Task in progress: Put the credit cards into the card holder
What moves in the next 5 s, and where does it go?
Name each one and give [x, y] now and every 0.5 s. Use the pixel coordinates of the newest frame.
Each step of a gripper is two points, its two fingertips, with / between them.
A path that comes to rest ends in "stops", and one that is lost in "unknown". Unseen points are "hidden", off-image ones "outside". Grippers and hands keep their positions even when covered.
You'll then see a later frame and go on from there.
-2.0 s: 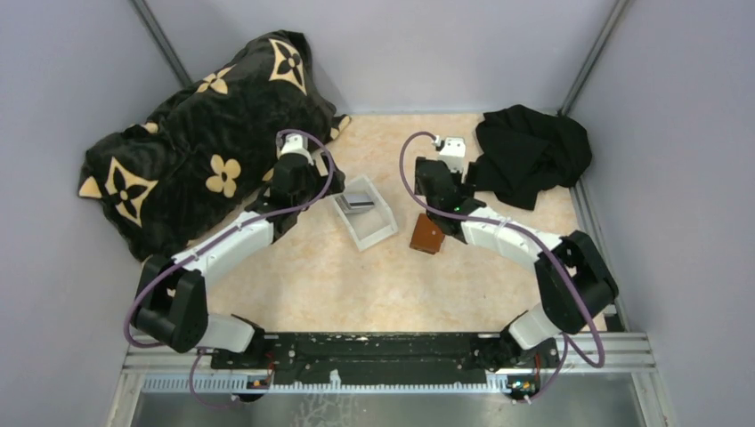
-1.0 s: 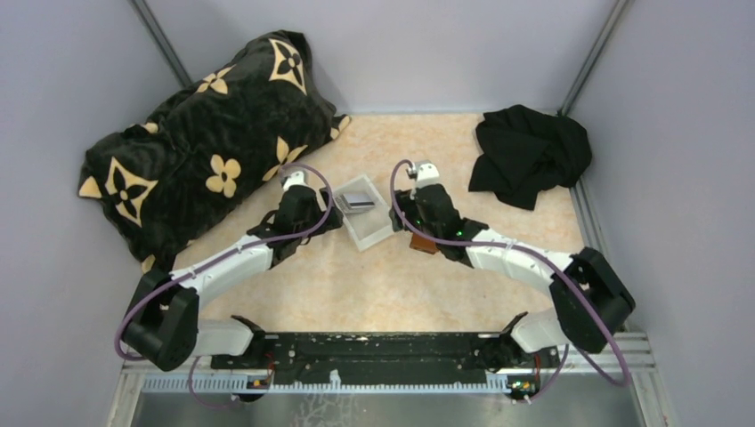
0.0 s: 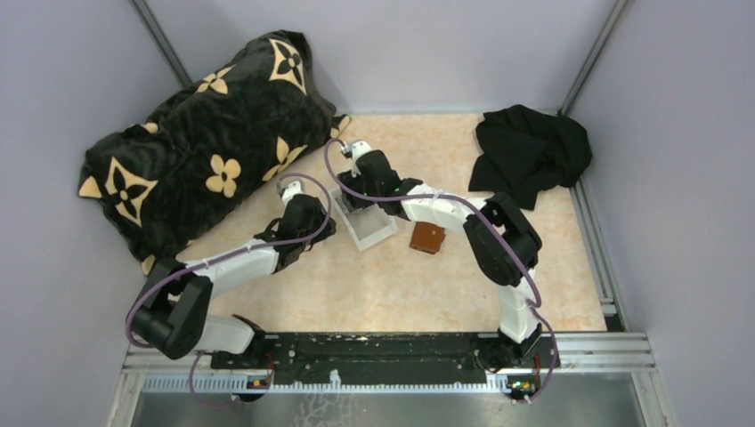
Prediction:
robot's left gripper: [322, 227]/[334, 221] [328, 224]/[338, 219] [332, 223]/[342, 218] [333, 222]/[343, 217] [334, 221]/[343, 217] [335, 221]/[343, 216] [335, 221]/[344, 217] [335, 221]/[343, 217] [335, 221]/[343, 217] [331, 220]/[340, 215] [317, 212]/[337, 201]
robot's right gripper: [343, 201]/[358, 193] [341, 206]/[356, 199] [345, 202]/[352, 198] [345, 200]/[350, 198] [345, 201]/[350, 198] [345, 201]/[350, 198] [345, 201]/[349, 198] [344, 201]/[348, 199] [349, 197]/[351, 195] [358, 187]/[359, 186] [362, 179]/[363, 179]

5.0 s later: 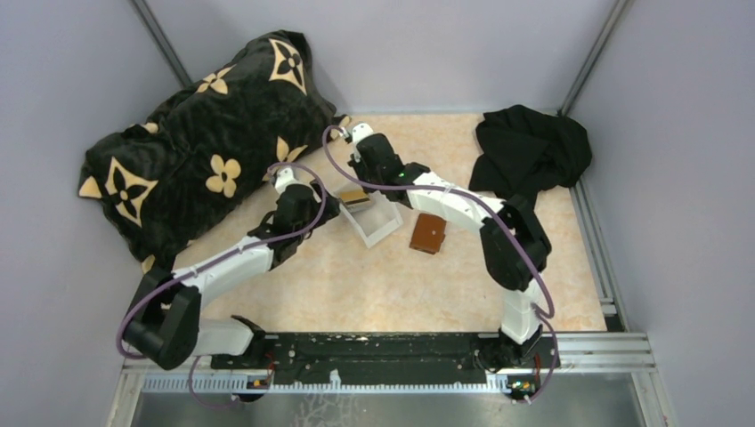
silver credit card: hidden [374, 190] [389, 209] [399, 220] [399, 221] [399, 221] [398, 220] [396, 213] [403, 211] stops
robot's left gripper: [316, 211]/[337, 200] [320, 196]/[343, 192] [359, 199]/[376, 208] [378, 210]/[389, 221] [387, 216]/[392, 224] [391, 221]/[391, 223] [392, 220]/[392, 220] [392, 212]/[392, 212] [399, 214]/[399, 214] stops
robot's right gripper: [363, 177]/[363, 177] [377, 177]/[377, 177] [396, 203]/[396, 203] [405, 210]/[405, 210] [403, 209]/[403, 209] [404, 207]/[404, 206] [405, 202]/[411, 201] [417, 215]/[424, 213] [415, 211]/[421, 209] stops

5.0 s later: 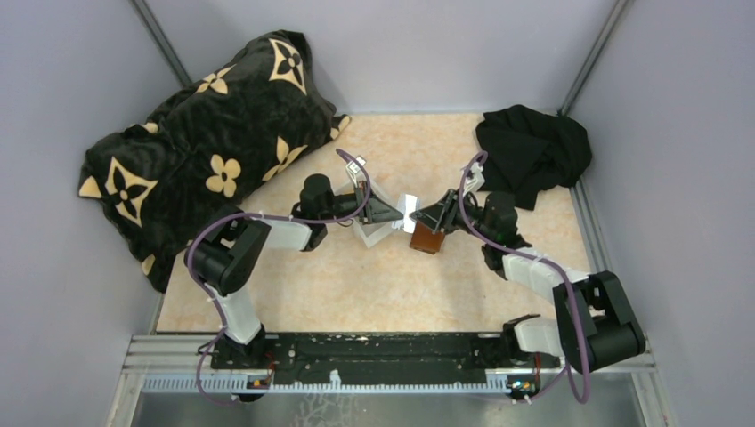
silver credit card: [406, 213] [406, 212] [409, 213] [431, 216] [449, 227] [453, 228] [454, 231] stops
robot's left gripper: [403, 216]/[403, 216] [404, 216]/[404, 216] [402, 218]/[406, 216] [400, 229]/[406, 227] [412, 232]/[414, 232] [410, 239]/[411, 239] stops
robot's right gripper: [413, 212]/[418, 211] [412, 211]/[412, 211] [415, 211]/[415, 211] [435, 215]/[436, 215] [453, 226]/[453, 226] [460, 226]/[460, 226] [458, 230]/[458, 231] [455, 228]/[455, 229] stops

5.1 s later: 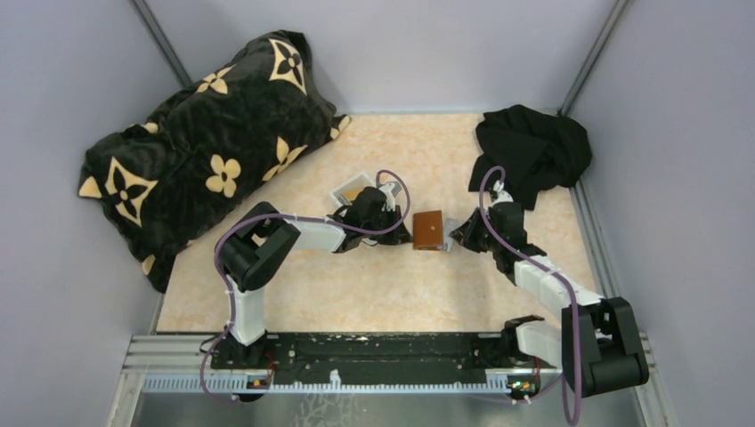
silver credit card: [449, 235] [450, 235] [449, 232] [448, 230] [448, 230] [447, 229] [442, 228] [439, 225] [435, 225] [433, 229] [434, 232]
robot's right gripper: [452, 233]/[452, 233] [453, 233]/[454, 233] [453, 230]/[454, 230] [453, 229]/[454, 229] [453, 229]/[454, 229] [451, 228]/[451, 228] [445, 225]/[445, 225] [441, 224]/[442, 224] [432, 221]/[433, 221] [435, 228]/[435, 228] [434, 231]/[434, 231]

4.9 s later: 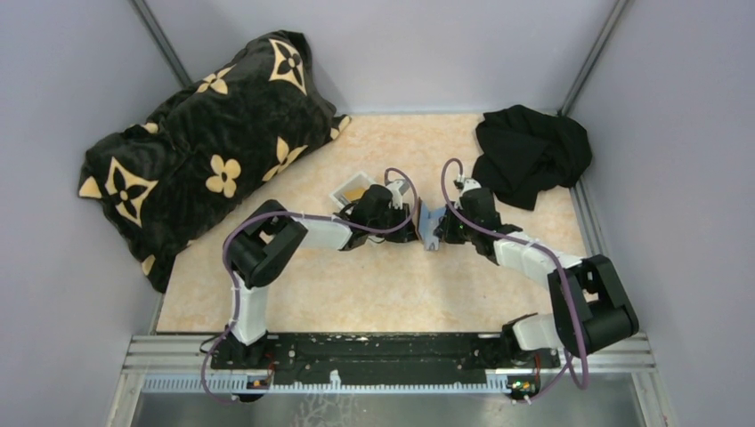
silver credit card: [434, 232] [434, 232] [434, 231] [433, 228] [433, 228] [429, 228] [424, 229] [415, 230] [409, 232] stops
brown leather card holder: [431, 223] [431, 222] [432, 222] [429, 221] [428, 221] [424, 222] [418, 224] [412, 225] [406, 226] [401, 228] [398, 229]
white plastic tray: [366, 208] [363, 205] [360, 203] [350, 195] stops
card stack with gold card: [356, 196] [354, 194] [352, 192] [342, 185] stops
robot's left gripper: [418, 236]/[420, 237] [403, 239]/[408, 239] [394, 235]/[402, 236] [381, 219]/[390, 222] [389, 224]/[400, 225] [404, 237]/[413, 238] [393, 240]/[404, 240] [380, 239]/[391, 239] [371, 238]/[383, 238] [368, 233]/[379, 232] [367, 230]/[379, 229]
robot's right gripper: [435, 232]/[435, 232] [436, 231]/[436, 231] [434, 229]/[435, 229] [432, 228]/[433, 228] [432, 227]/[432, 227] [431, 225]/[431, 225] [423, 225]/[423, 225] [412, 226]/[413, 226] [408, 231]/[408, 231] [405, 232]/[405, 232] [401, 232]/[401, 232]

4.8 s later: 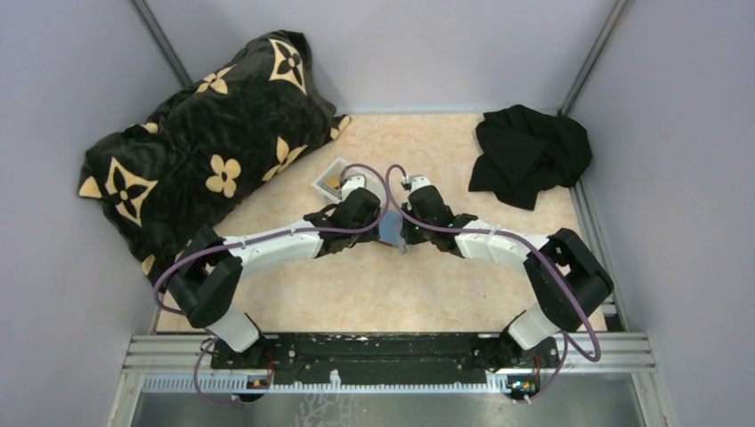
brown leather card holder: [398, 229] [399, 229] [399, 229] [401, 230] [405, 234] [407, 234] [408, 235] [409, 235] [410, 235] stops
robot's left gripper: [365, 230]/[378, 229] [370, 234]/[382, 233] [379, 234]/[379, 234] [381, 237]/[381, 237] [386, 242]/[386, 242] [386, 243]/[386, 243] [386, 244]/[386, 244] [387, 244]/[387, 244] [389, 247]/[390, 246] [386, 250]/[395, 250] [383, 252]/[390, 251]
robot's right gripper: [402, 233]/[402, 233] [401, 232]/[401, 232] [401, 232]/[401, 232] [410, 231]/[411, 231] [416, 224]/[416, 224] [415, 227]/[415, 227] [413, 230]/[414, 230] [412, 231]/[412, 231] [405, 232]/[406, 232] [406, 234]/[412, 235] [406, 233]/[417, 234]

